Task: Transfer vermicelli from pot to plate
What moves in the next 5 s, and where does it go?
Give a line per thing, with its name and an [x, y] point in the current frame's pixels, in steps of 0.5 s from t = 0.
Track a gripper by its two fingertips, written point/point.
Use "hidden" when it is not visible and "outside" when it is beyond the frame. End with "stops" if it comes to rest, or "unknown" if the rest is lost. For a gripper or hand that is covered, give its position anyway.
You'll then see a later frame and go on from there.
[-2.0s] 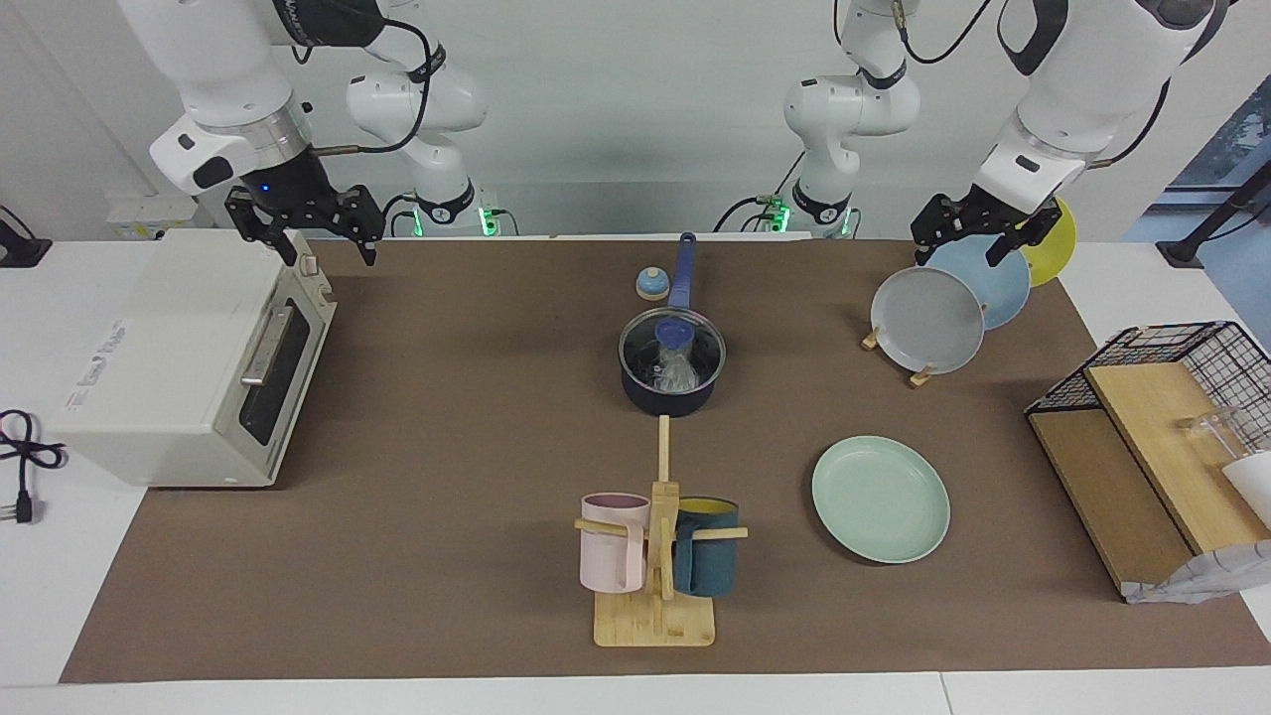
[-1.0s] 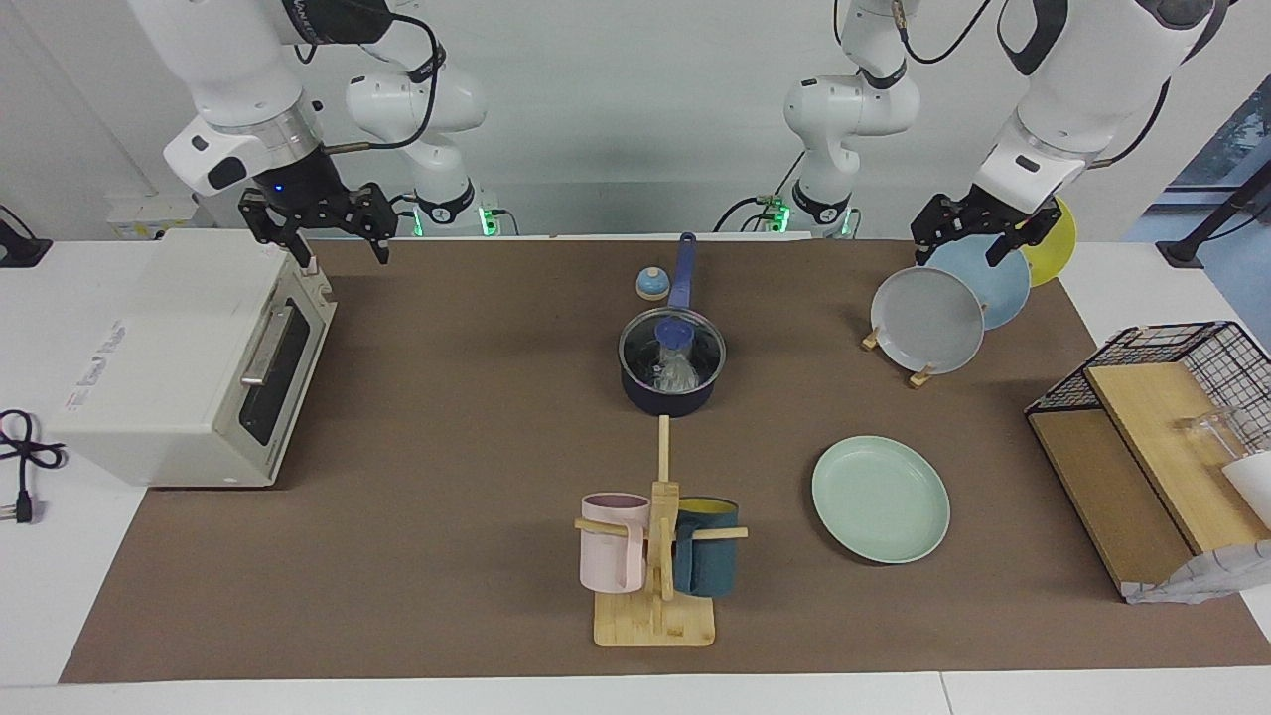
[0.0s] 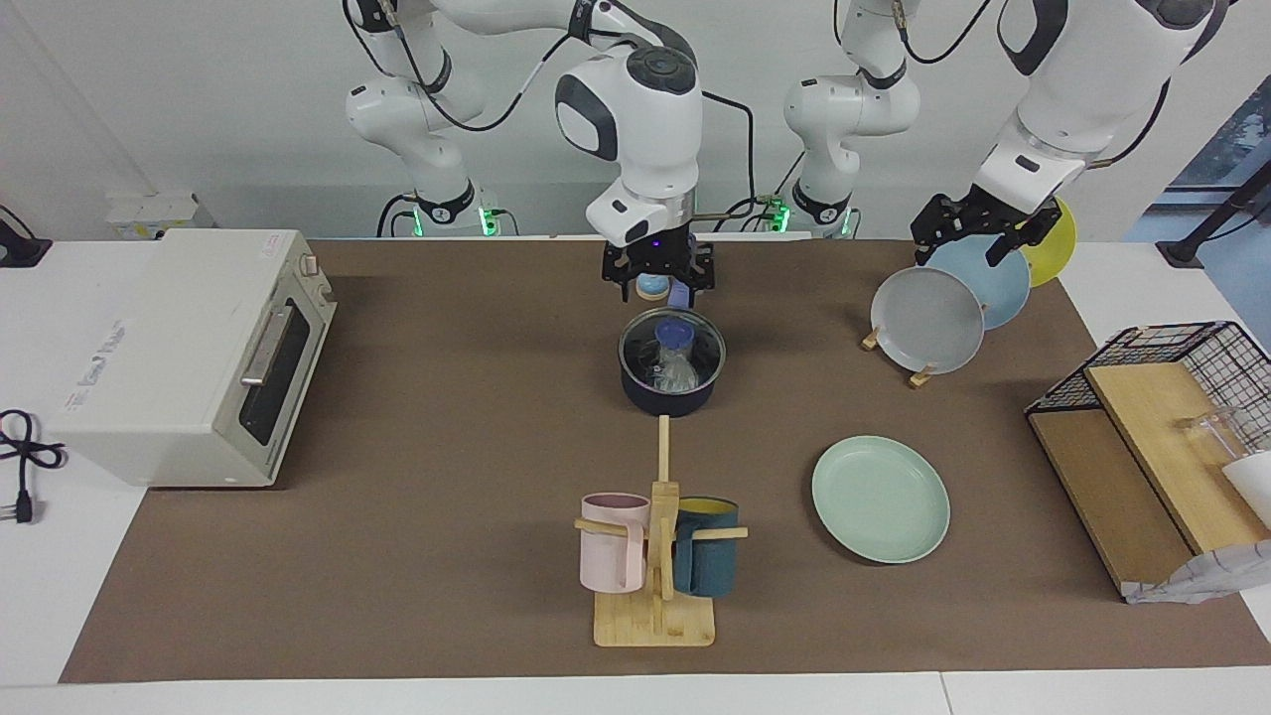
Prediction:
glass lid with blue knob: [671, 352] [671, 352] [671, 352] [671, 352] [660, 355] [584, 381] [473, 416] [448, 415] stops
robot's left gripper: [925, 259]/[992, 259] [925, 259]/[992, 259] [925, 260]/[992, 259] [925, 259]/[992, 259] [925, 260]/[992, 259] [925, 260]/[992, 259] [925, 260]/[992, 259] [925, 260]/[992, 259] [926, 260]/[993, 259] [902, 270]/[970, 270] [729, 309]/[791, 319]
robot's right gripper: [629, 299]/[688, 303] [648, 326]/[704, 329] [650, 333]/[705, 335] [656, 339]/[695, 340] [650, 340]/[689, 341] [568, 374]/[610, 370] [452, 408]/[495, 402] [426, 409]/[466, 405] [425, 404]/[463, 400] [392, 399]/[450, 393] [328, 332]/[398, 330]

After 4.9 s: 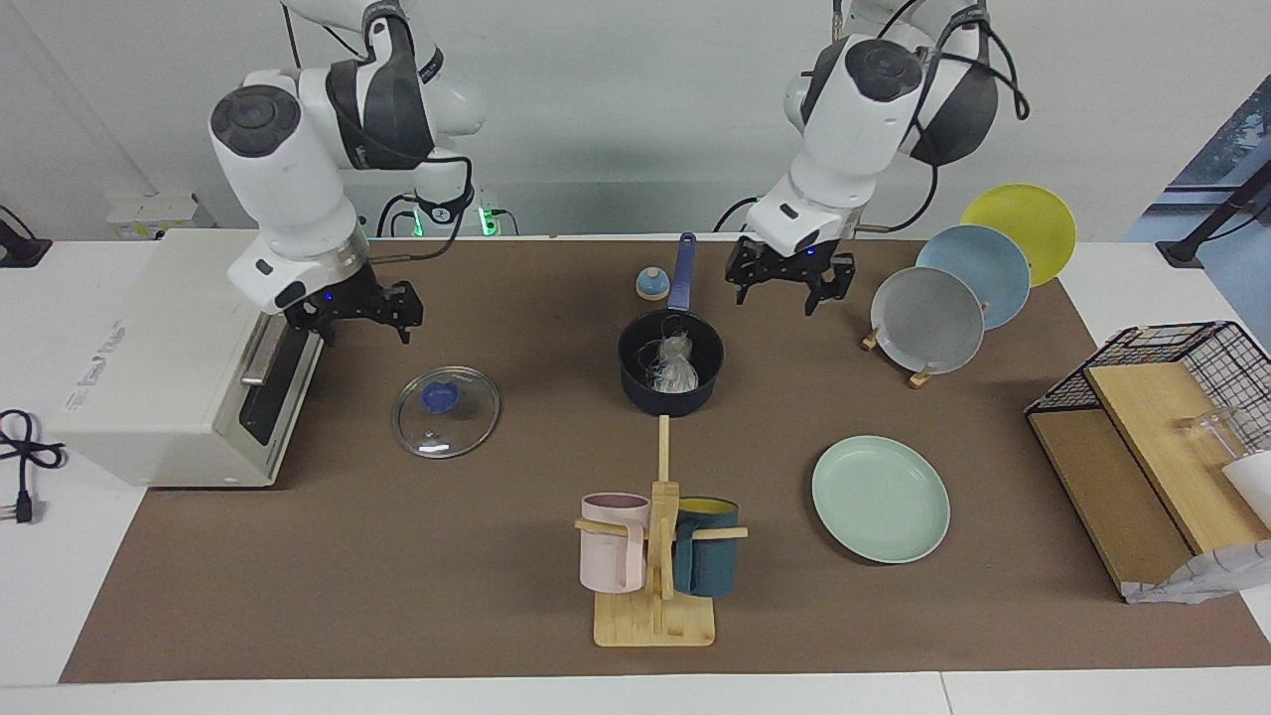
white vermicelli bundle: [675, 365] [675, 365] [675, 365] [674, 369] [672, 369] [697, 344] [850, 384] [896, 471] [885, 497] stops
robot's left gripper: [745, 301]/[808, 311] [661, 339]/[716, 347] [654, 350]/[706, 355] [644, 364]/[693, 365] [664, 369]/[678, 370] [688, 326]/[702, 326] [845, 364]/[859, 363] [891, 453]/[904, 453] [880, 478]/[893, 479] [880, 455]/[926, 459] [928, 339]/[995, 342]
robot's right gripper: [336, 343]/[405, 340] [300, 285]/[374, 286] [297, 276]/[371, 277] [296, 274]/[371, 275] [294, 278]/[370, 278] [296, 275]/[370, 276] [290, 275]/[365, 276] [287, 271]/[362, 273] [285, 250]/[358, 254] [286, 259]/[359, 263] [284, 261]/[357, 264]

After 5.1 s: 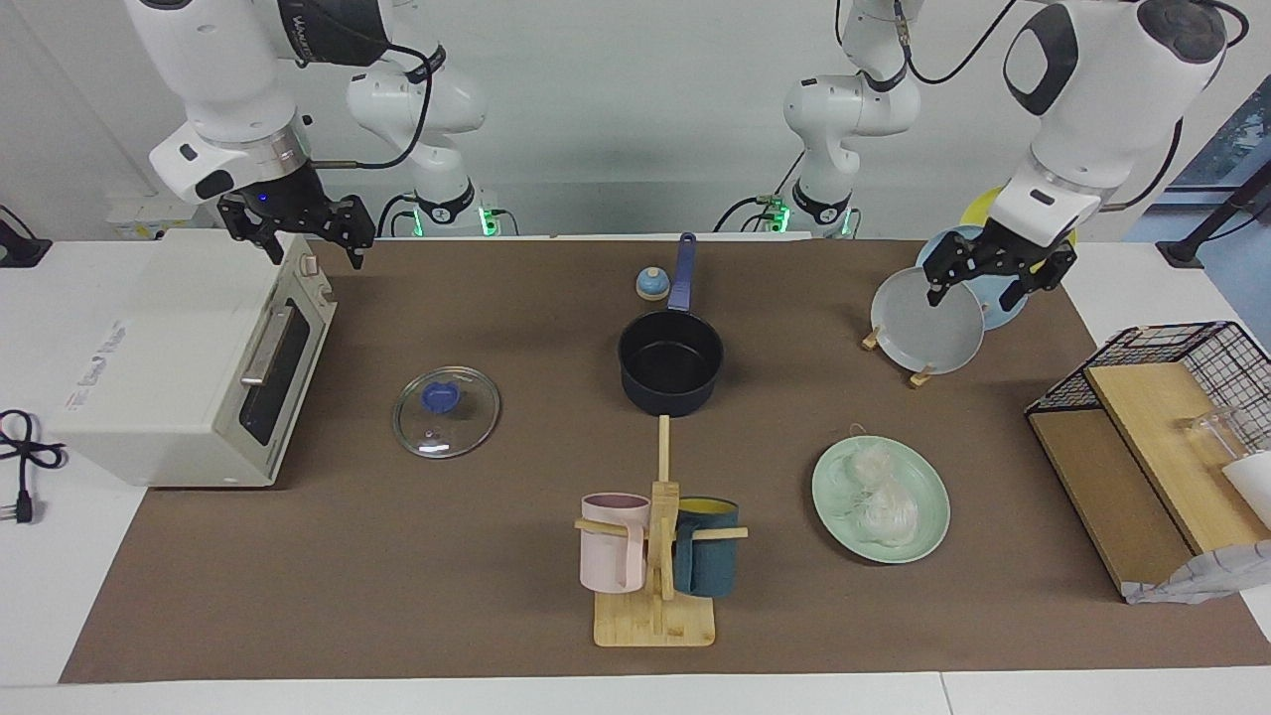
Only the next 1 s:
robot's left gripper: [938, 300]/[1006, 303] [938, 272]/[1004, 271] [944, 255]/[1012, 252]

